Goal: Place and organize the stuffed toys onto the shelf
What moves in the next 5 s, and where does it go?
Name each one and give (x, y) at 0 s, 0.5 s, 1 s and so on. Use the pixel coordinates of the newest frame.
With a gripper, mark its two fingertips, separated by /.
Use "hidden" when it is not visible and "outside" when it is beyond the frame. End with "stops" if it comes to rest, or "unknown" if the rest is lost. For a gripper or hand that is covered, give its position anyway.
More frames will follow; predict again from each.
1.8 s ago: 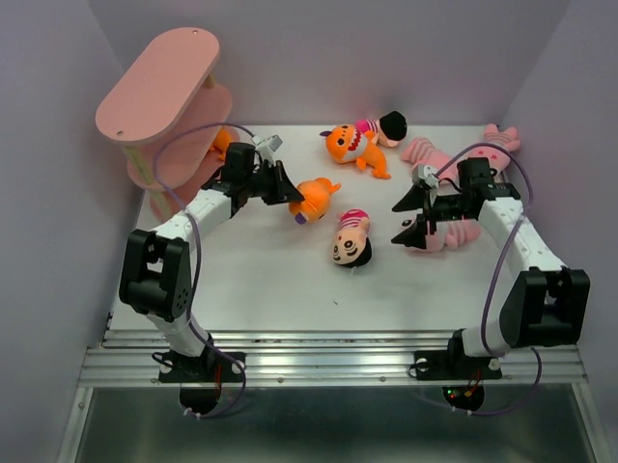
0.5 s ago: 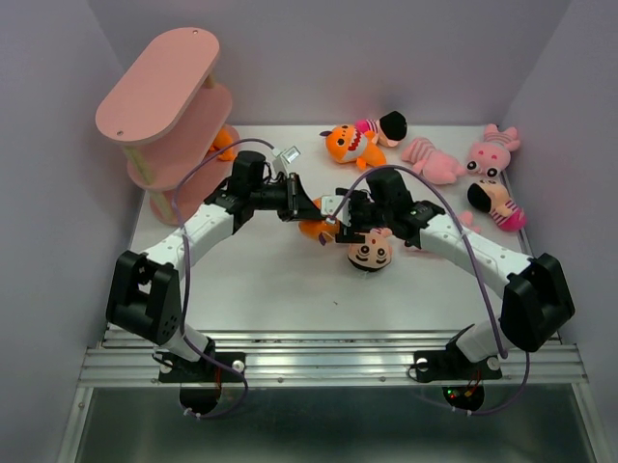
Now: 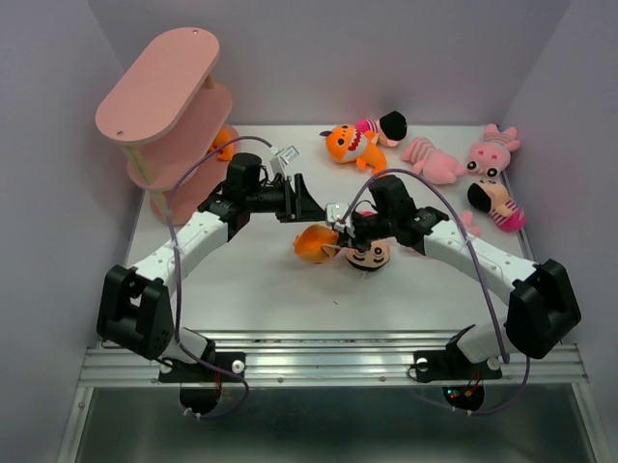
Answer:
orange shark plush: (317, 243) (315, 234) (329, 208) (331, 209) (332, 210) (333, 210) (324, 210) (314, 209) (280, 202) (255, 201) (243, 190)
robot's left gripper: (319, 218)/(329, 217) (263, 184)/(291, 201) (271, 213)/(295, 231) (282, 222)/(302, 242) (293, 224)/(310, 244) (312, 234)/(321, 248) (315, 237)/(316, 238) (301, 245)/(302, 245) (281, 237)/(283, 237) (267, 238)/(268, 238) (269, 214)/(270, 213)
robot's right gripper: (331, 244)/(331, 242) (331, 236)/(331, 234) (346, 211)/(346, 209) (346, 210)/(347, 210) (348, 210)/(348, 209) (349, 211)/(349, 211) (350, 210)/(351, 209) (359, 202)/(368, 192) (366, 221)/(377, 210) (367, 229)/(378, 217) (367, 234)/(377, 222)

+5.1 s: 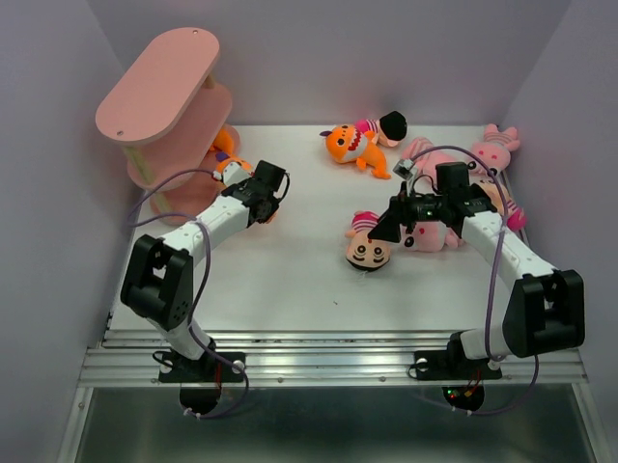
orange shark plush: (241, 187) (223, 174) (218, 171) (214, 169) (209, 167) (203, 166) (201, 165) (203, 165) (203, 166) (204, 173) (203, 179)
robot's left gripper: (267, 210)/(268, 209) (256, 191)/(257, 190) (250, 187)/(250, 186) (246, 181)/(247, 180) (243, 179)/(245, 173) (228, 180)/(232, 167) (226, 180)/(236, 158) (228, 178)/(243, 158) (228, 180)/(244, 165) (227, 171)/(250, 160) (239, 191)/(262, 182)

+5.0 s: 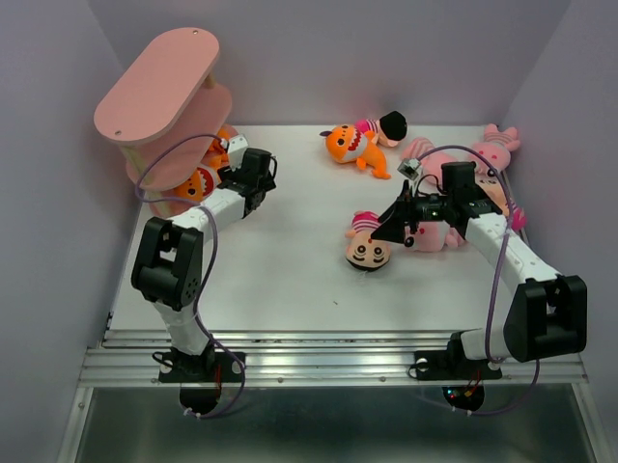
orange shark plush: (203, 179) (202, 179) (201, 178) (200, 177) (199, 176) (197, 178) (195, 178) (201, 173) (206, 169) (204, 164) (197, 160)
robot's left gripper: (239, 191)/(262, 182) (243, 198)/(264, 188) (238, 198)/(257, 188) (236, 196)/(256, 188) (239, 182)/(258, 172) (234, 194)/(248, 182) (226, 191)/(234, 183) (231, 187)/(231, 187) (253, 177)/(253, 177) (244, 174)/(244, 174) (231, 162)/(231, 162)

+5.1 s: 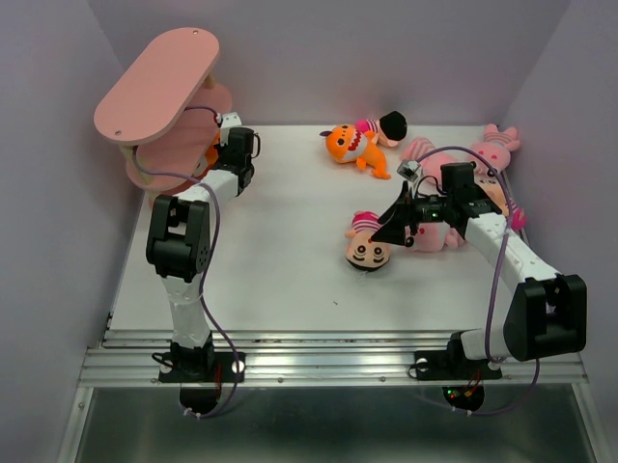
robot's left gripper: (230, 162)/(230, 162) (227, 159)/(227, 159) (224, 160)/(224, 160) (220, 168)/(220, 168) (218, 162)/(218, 162) (217, 164)/(217, 164) (216, 166)/(228, 166) (216, 168)/(236, 169) (247, 150)/(268, 152) (243, 135)/(261, 134) (234, 147)/(250, 146)

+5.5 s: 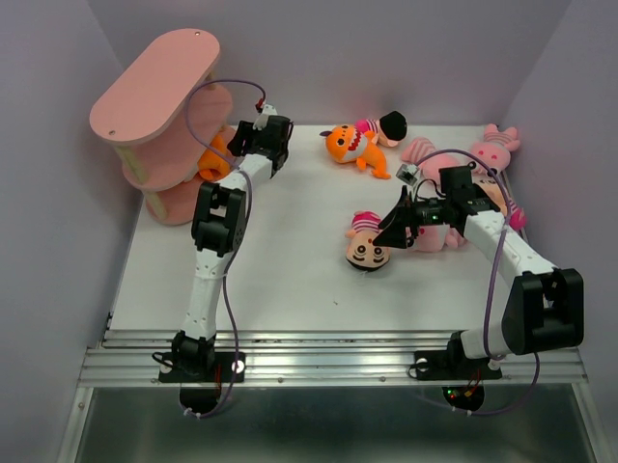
robot's left gripper: (228, 147)/(242, 148) (221, 146)/(235, 149) (217, 150)/(230, 152) (221, 150)/(223, 150) (228, 148)/(228, 148) (235, 142)/(235, 142) (235, 143)/(239, 141) (238, 145)/(256, 141) (231, 127)/(251, 121) (231, 150)/(250, 144) (222, 154)/(243, 148)

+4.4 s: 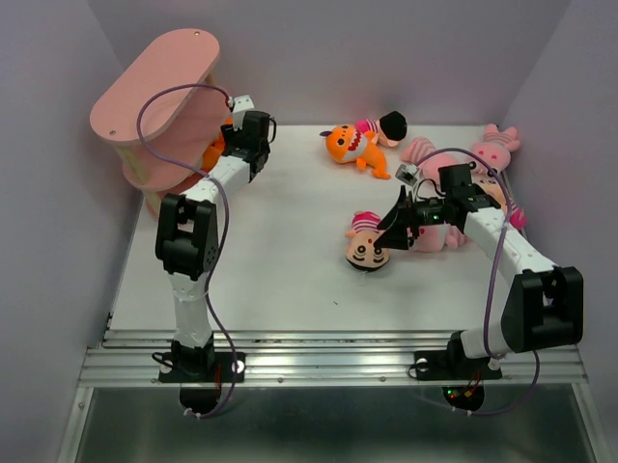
orange shark plush: (354, 149) (354, 149) (354, 149) (354, 149) (354, 149) (354, 149) (354, 149) (355, 149) (354, 158) (354, 177) (354, 203)
robot's left gripper: (234, 149)/(253, 144) (221, 152)/(240, 144) (222, 151)/(246, 146) (222, 164)/(253, 159) (216, 175)/(248, 176) (220, 194)/(250, 197) (229, 199)/(257, 201) (238, 203)/(263, 204) (273, 226)/(292, 224) (302, 236)/(321, 235) (317, 243)/(336, 242)
robot's right gripper: (373, 243)/(377, 227) (373, 244)/(377, 228) (373, 244)/(377, 228) (373, 244)/(378, 227) (385, 200)/(400, 185) (382, 161)/(402, 153) (372, 170)/(391, 164) (374, 165)/(381, 163) (375, 180)/(375, 179) (381, 192)/(381, 192) (383, 218)/(383, 218)

